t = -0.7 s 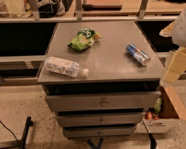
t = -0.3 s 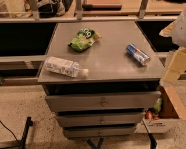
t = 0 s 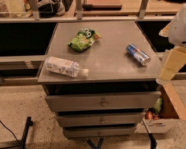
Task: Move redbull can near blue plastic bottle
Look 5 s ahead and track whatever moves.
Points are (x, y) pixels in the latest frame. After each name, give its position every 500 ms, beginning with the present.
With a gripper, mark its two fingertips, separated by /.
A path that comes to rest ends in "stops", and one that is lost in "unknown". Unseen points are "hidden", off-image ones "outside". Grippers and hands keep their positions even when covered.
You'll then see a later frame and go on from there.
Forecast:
blue and silver Red Bull can: (138, 55) (138, 55) (138, 55) (138, 55) (138, 55) (138, 55) (138, 55) (138, 55) (136, 55) (134, 55) (127, 51)
robot gripper: (161, 83)/(163, 63) (154, 71)/(155, 55) (148, 65)/(150, 51) (143, 62)/(146, 50) (138, 58)/(142, 49) (135, 61)/(140, 50) (132, 62)/(138, 52) (132, 63)/(138, 53) (133, 62)/(138, 54) (133, 61)/(136, 54) (126, 56)/(130, 50)

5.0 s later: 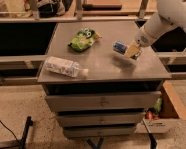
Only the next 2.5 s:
blue and silver Red Bull can: (127, 51) (113, 50) (103, 51) (95, 53) (92, 60) (91, 65)
robot gripper: (126, 56)/(130, 50) (114, 56)/(117, 49) (104, 57)/(107, 51) (96, 60)/(99, 53) (93, 64)/(96, 54) (92, 68)/(95, 54)

